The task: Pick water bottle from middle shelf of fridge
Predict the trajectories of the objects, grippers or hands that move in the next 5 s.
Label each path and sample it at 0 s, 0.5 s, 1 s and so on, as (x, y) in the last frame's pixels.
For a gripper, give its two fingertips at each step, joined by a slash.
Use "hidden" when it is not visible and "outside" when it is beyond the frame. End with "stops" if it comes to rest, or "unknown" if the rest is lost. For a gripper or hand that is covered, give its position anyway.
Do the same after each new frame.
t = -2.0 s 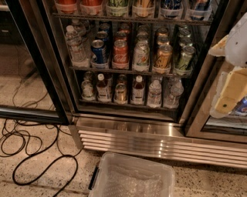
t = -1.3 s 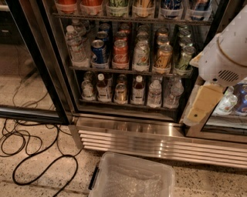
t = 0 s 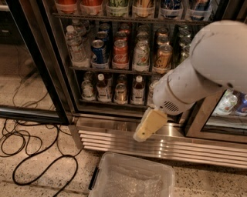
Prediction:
robot gripper with yellow fingers: (137, 139)/(155, 87) (128, 143)/(147, 91) (119, 146)/(139, 95) (108, 147)/(131, 97) (97, 148)/(122, 100) (88, 148)/(116, 101) (88, 142)/(119, 99) (92, 131)/(126, 91) (91, 120)/(125, 82) (92, 101)/(124, 65) (87, 99)/(119, 62)

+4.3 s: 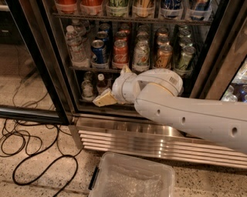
robot gripper with yellow fingers: (94, 102)/(125, 66) (89, 100)/(121, 63) (82, 97)/(113, 60) (73, 94)/(104, 57) (65, 91)/(95, 54) (63, 77)/(97, 43) (59, 72)/(93, 40) (59, 72)/(92, 40) (58, 75)/(92, 42) (54, 78)/(88, 44) (51, 79)/(86, 47)

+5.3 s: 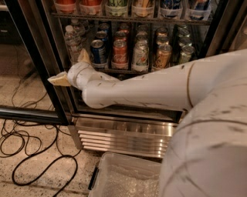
robot gripper with yellow fingers: (48, 80)/(83, 49) (50, 72)/(81, 49) (59, 61)/(76, 52) (63, 58)/(78, 51) (64, 60)/(84, 51) (64, 59)/(84, 50) (66, 56)/(85, 48) (68, 55)/(86, 46) (68, 54)/(87, 45) stops

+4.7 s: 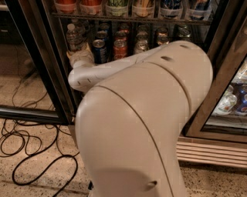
clear plastic water bottle: (76, 44) (76, 44) (75, 45) (74, 45) (74, 45) (73, 44) (74, 44) (74, 44) (74, 43) (74, 42) (74, 40)
robot gripper with yellow fingers: (68, 52)/(87, 43) (68, 52)/(86, 44) (68, 52)/(85, 44) (67, 52)/(84, 44) (67, 51)/(83, 44) (66, 50)/(83, 43) (66, 49)/(83, 43) (66, 49)/(84, 43) (66, 48)/(84, 41) stops

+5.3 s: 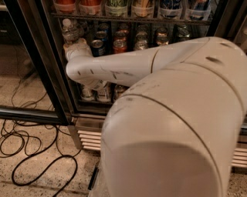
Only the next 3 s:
clear plastic water bottle: (73, 38) (71, 27) (72, 25) (74, 37) (76, 50) (76, 56) (78, 61)
robot gripper with yellow fingers: (65, 45)/(83, 39) (63, 37)/(82, 29) (64, 36)/(83, 28) (65, 45)/(85, 37) (65, 55)/(86, 47) (64, 60)/(87, 53) (66, 65)/(89, 58)

